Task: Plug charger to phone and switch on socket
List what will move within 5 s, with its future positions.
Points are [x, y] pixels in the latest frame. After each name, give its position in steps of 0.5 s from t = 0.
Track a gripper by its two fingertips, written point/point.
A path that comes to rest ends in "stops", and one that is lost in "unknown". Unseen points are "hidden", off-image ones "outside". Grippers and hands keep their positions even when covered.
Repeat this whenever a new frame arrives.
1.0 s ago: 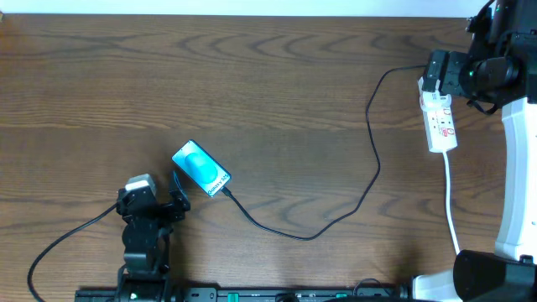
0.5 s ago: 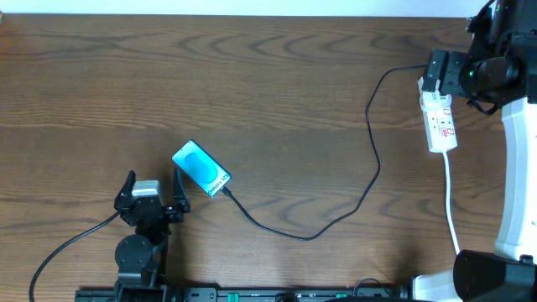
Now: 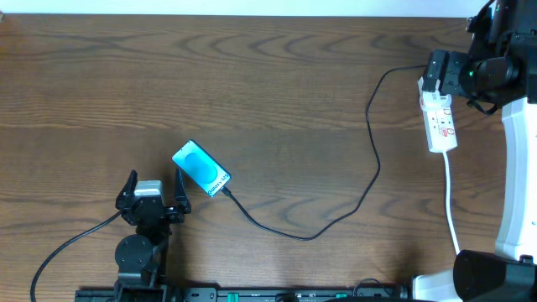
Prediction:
robot's right gripper: [425, 74]/[476, 83] [425, 74]/[476, 83] [426, 70]/[477, 80] [419, 42]/[477, 43] [416, 104]/[479, 97] [389, 158]/[442, 150] [376, 175]/[422, 166] stops

